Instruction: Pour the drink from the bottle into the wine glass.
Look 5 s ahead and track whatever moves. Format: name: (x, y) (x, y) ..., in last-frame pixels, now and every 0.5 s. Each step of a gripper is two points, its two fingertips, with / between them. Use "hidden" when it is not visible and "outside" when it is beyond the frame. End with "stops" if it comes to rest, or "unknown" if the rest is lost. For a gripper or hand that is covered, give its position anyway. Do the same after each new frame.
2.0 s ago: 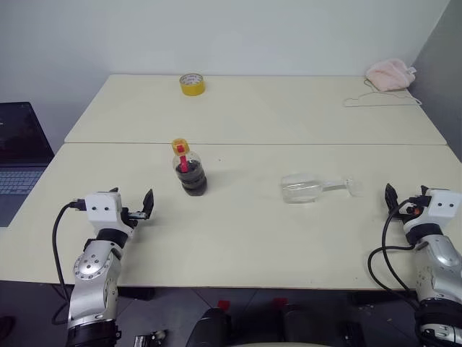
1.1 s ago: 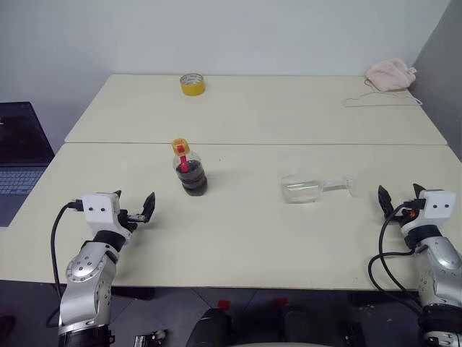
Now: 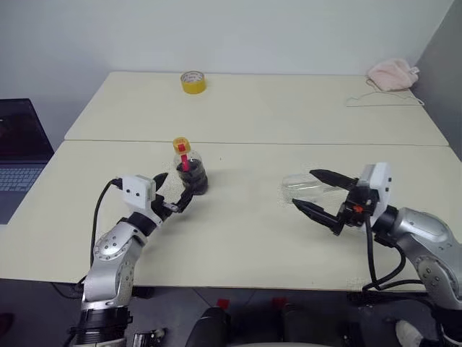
plastic bottle of dark drink: (190, 171) (190, 171) (190, 171) (193, 171) (217, 174) (229, 176) (219, 161) (209, 151) (222, 163) (221, 164) (218, 166)
yellow bottle cap: (181, 146) (181, 146) (181, 146) (186, 147) (211, 148) (224, 148) (213, 134) (202, 124) (218, 137) (216, 137) (214, 137)
left gripper: (168, 173)/(193, 186) (178, 167)/(206, 179) (183, 163)/(211, 174) (186, 162)/(209, 169) (211, 166)/(233, 175) (222, 168)/(244, 179) (211, 153)/(234, 163) (201, 144)/(223, 152) (215, 155)/(235, 166) (214, 156)/(234, 167) (212, 158)/(232, 167)
right gripper: (292, 200)/(310, 171) (282, 195)/(298, 166) (277, 199)/(291, 166) (277, 194)/(292, 163) (251, 172)/(269, 144) (223, 155)/(245, 129) (216, 150)/(240, 126) (213, 141)/(237, 120) (201, 142)/(225, 121) (202, 141)/(220, 123) (204, 142)/(212, 128)

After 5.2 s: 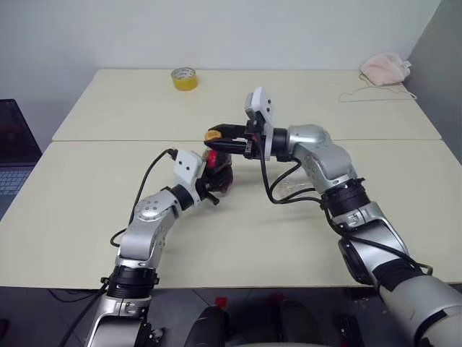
yellow bottle cap: (213, 137) (215, 140) (216, 138) (217, 135) (217, 133) (216, 132) (215, 135) (216, 136) (218, 136) (220, 137) (225, 137)
right gripper: (204, 142)/(209, 129) (212, 148)/(223, 126) (209, 144)/(231, 121) (204, 136)/(232, 119) (207, 137)/(232, 122) (207, 134)/(222, 125) (208, 139)/(217, 126) (209, 140)/(220, 124) (211, 139)/(229, 119) (213, 138)/(238, 115) (220, 139)/(247, 115)

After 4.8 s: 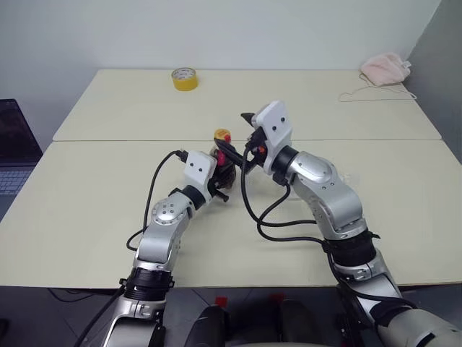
right gripper: (214, 138)/(241, 114) (230, 141)/(256, 116) (235, 137)/(262, 116) (209, 135)/(236, 113) (211, 132)/(239, 112) (218, 135)/(245, 115) (216, 136)/(241, 114) (211, 135)/(238, 116) (216, 135)/(242, 115) (215, 134)/(241, 115) (208, 132)/(235, 115)

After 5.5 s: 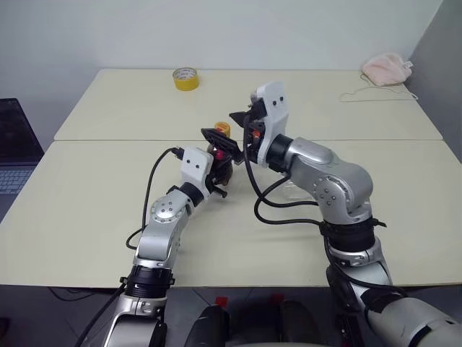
plastic bottle of dark drink: (220, 158) (220, 158) (221, 158) (222, 157) (221, 155) (222, 155) (219, 153) (219, 152) (215, 150) (199, 147) (188, 143)
yellow bottle cap: (222, 130) (222, 129) (223, 129) (225, 127) (223, 123) (287, 119) (375, 183) (370, 215) (369, 216) hidden hidden
left gripper: (212, 151)/(232, 160) (212, 151)/(232, 160) (212, 151)/(232, 160) (214, 150)/(234, 159) (213, 148)/(233, 158) (214, 148)/(234, 157) (211, 146)/(232, 154) (210, 145)/(231, 153) (206, 144)/(227, 151) (189, 143)/(211, 147) (176, 140)/(200, 143)
right gripper: (201, 129)/(229, 114) (206, 127)/(231, 115) (211, 126)/(223, 119) (214, 124)/(224, 117) (214, 118)/(224, 114) (278, 115)/(288, 109) (365, 178)/(380, 176) (354, 210)/(376, 208) (349, 200)/(383, 194) (294, 195)/(317, 175) (248, 186)/(265, 156)

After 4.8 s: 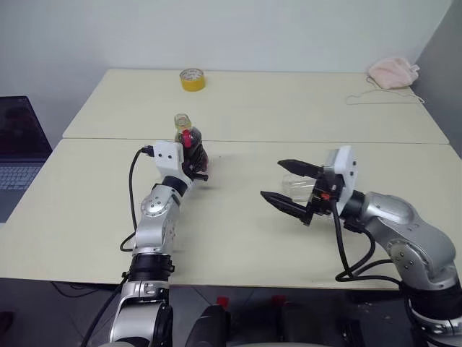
clear wine glass: (315, 187) (315, 187) (315, 187) (315, 187) (315, 187) (315, 187) (315, 187) (315, 187) (318, 163) (306, 139) (285, 155)
left gripper: (178, 142)/(201, 145) (174, 141)/(201, 143) (171, 142)/(203, 144) (165, 157)/(197, 161) (179, 172)/(206, 183) (217, 174)/(238, 194) (245, 177)/(259, 206) (250, 176)/(264, 207) (250, 176)/(264, 205) (238, 178)/(253, 205) (232, 178)/(247, 206)
right gripper: (261, 192)/(277, 163) (242, 183)/(260, 154) (233, 179)/(251, 151) (253, 184)/(273, 156) (291, 192)/(314, 166) (322, 197)/(347, 172) (329, 195)/(347, 166) (330, 190)/(342, 164) (333, 165)/(340, 150) (301, 153)/(308, 149) (269, 172)/(276, 170)

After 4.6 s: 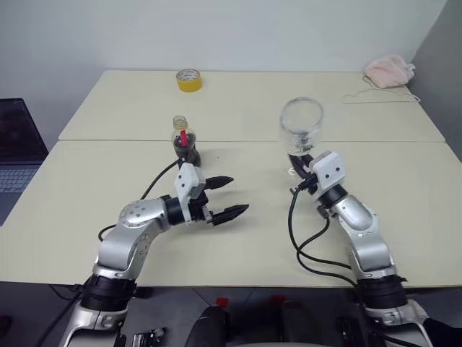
clear wine glass: (301, 136) (281, 160) (272, 166) (258, 171) (250, 174) (250, 174) (250, 174) (250, 175) (250, 176) stops
left gripper: (234, 179)/(250, 205) (231, 178)/(247, 206) (226, 173)/(242, 202) (222, 173)/(238, 202) (211, 172)/(228, 200) (204, 168)/(221, 197) (204, 164)/(221, 193) (206, 162)/(223, 193) (205, 164)/(223, 193) (202, 166)/(222, 192) (199, 169)/(221, 191)
right gripper: (289, 155)/(297, 152) (264, 176)/(271, 174) (258, 181)/(263, 179) (246, 187)/(251, 184) (238, 191)/(243, 187) (238, 190)/(243, 187) (238, 190)/(243, 187) (234, 197)/(247, 181) (241, 204)/(258, 178) (263, 207)/(279, 179) (286, 210)/(300, 180)

